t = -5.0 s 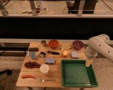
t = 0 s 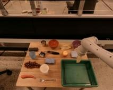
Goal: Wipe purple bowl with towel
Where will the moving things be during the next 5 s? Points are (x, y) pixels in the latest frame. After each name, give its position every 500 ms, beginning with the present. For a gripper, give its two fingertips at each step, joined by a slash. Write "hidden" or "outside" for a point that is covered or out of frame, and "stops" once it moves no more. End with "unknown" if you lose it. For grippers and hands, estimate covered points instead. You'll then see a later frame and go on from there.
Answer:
robot's right gripper: (77, 61)/(74, 50) (77, 60)/(74, 49) (77, 59)/(75, 48) (78, 59)/(76, 48) (78, 59)/(75, 48) (79, 58)/(77, 47) (79, 57)/(76, 47) (78, 57)/(75, 46) (78, 56)/(75, 46) (78, 55)/(75, 45) (78, 55)/(76, 45)

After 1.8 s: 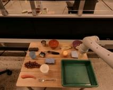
robot's right gripper: (78, 58)/(76, 48) (79, 58)/(77, 48) (79, 58)/(76, 48) (79, 57)/(76, 47) (78, 57)/(76, 46) (78, 56)/(75, 45) (78, 55)/(75, 45) (78, 56)/(75, 47) (77, 57)/(74, 48) (76, 57)/(73, 48) (76, 57)/(72, 49)

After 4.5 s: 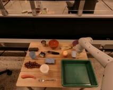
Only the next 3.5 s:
robot's right gripper: (76, 57)/(73, 48) (76, 57)/(72, 49) (77, 58)/(72, 49) (77, 58)/(72, 49) (76, 58)/(72, 49) (76, 57)/(72, 50) (75, 56)/(72, 51) (74, 56)/(72, 51)

